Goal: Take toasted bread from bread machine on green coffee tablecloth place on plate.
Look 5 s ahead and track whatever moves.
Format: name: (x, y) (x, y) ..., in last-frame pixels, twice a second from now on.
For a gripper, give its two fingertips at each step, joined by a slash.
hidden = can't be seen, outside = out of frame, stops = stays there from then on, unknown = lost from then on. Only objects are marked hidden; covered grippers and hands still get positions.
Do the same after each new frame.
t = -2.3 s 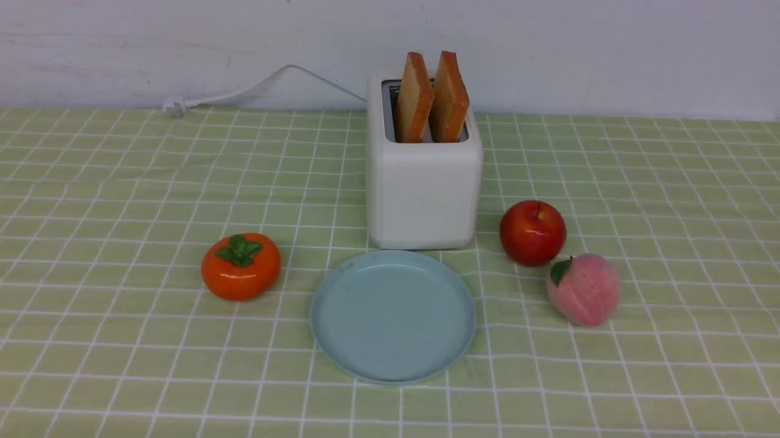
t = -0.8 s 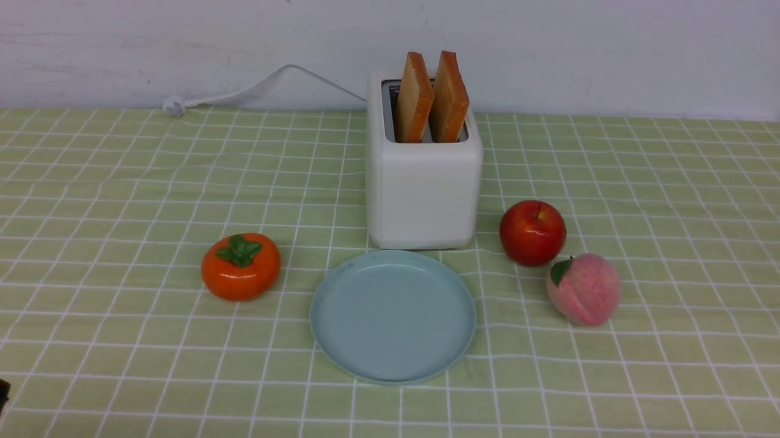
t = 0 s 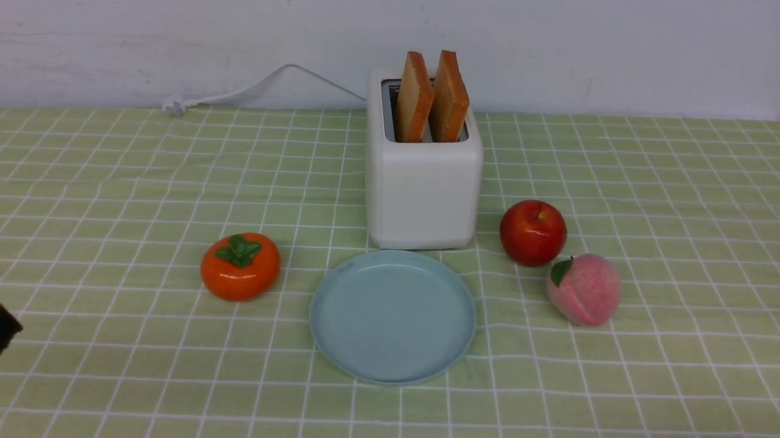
toasted bread slice: (414, 103) (414, 103) (414, 103) (414, 103) (412, 103) (409, 69) (407, 12) (421, 223) (425, 286) (420, 293) (407, 299)
robot's left gripper: outside (149, 157)/(149, 157) (352, 123)/(364, 125) (395, 98)/(440, 104) (410, 95)/(449, 103) (408, 98)/(420, 99) outside (424, 216)/(435, 218) (426, 259)/(436, 261) (408, 267)/(443, 271) (380, 278)/(430, 288)

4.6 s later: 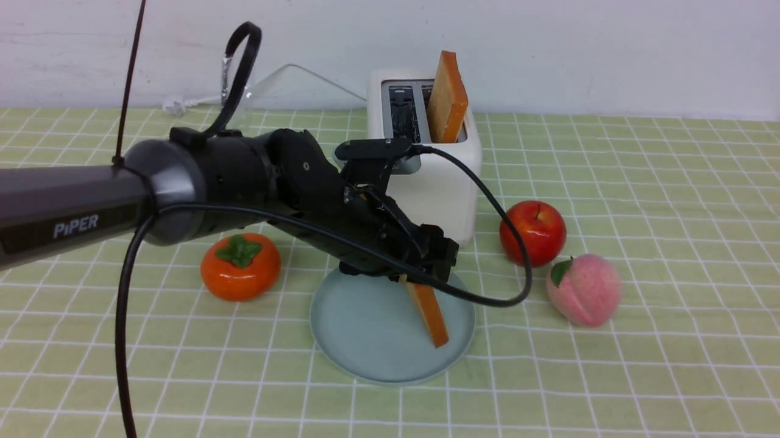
toasted bread slice: (419, 293) (404, 300) (388, 307) (381, 310) (381, 310) (381, 310) (381, 310) (381, 310) (381, 310) (382, 310) (386, 305)
toasted bread slice: (448, 103) (448, 103) (448, 103) (448, 103) (448, 103) (448, 103) (447, 101) (441, 109) (399, 232) (376, 287) (381, 302)
robot's left gripper: (404, 267)/(447, 272) (359, 286)/(410, 297) (270, 243)/(312, 253) (189, 212)/(189, 212) (82, 339)/(82, 339) (84, 331)/(84, 331) (86, 339)/(86, 339) stops
robot's right gripper: outside outside outside (736, 305)/(743, 303) (535, 196)/(541, 194) (442, 100)/(482, 95) (453, 100)/(467, 98) (465, 24)/(476, 25) (432, 170)/(441, 169) (382, 250)/(391, 250) (408, 246)/(429, 245)

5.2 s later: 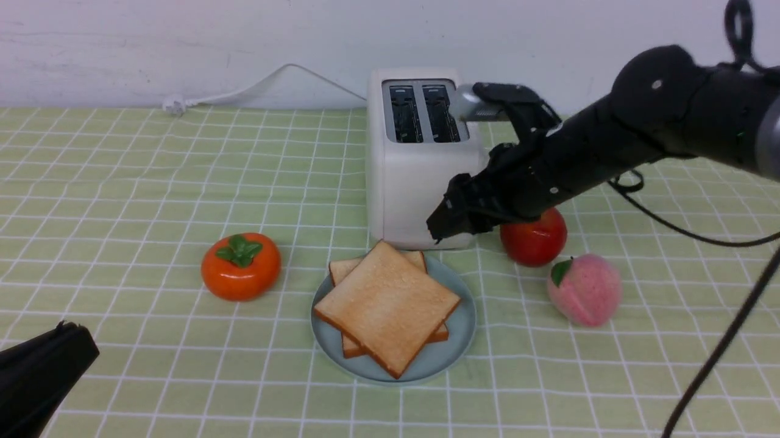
robot's left gripper: (86, 339)/(86, 339) (85, 340)/(85, 340) (82, 338)/(83, 338) (82, 338)/(84, 339) (81, 337)/(85, 339) (82, 342)/(87, 344) (82, 343)/(88, 346) (25, 348)/(25, 348) outside stops
robot's right gripper: (431, 229)/(463, 223) (698, 213)/(699, 213) outside outside outside outside outside stops

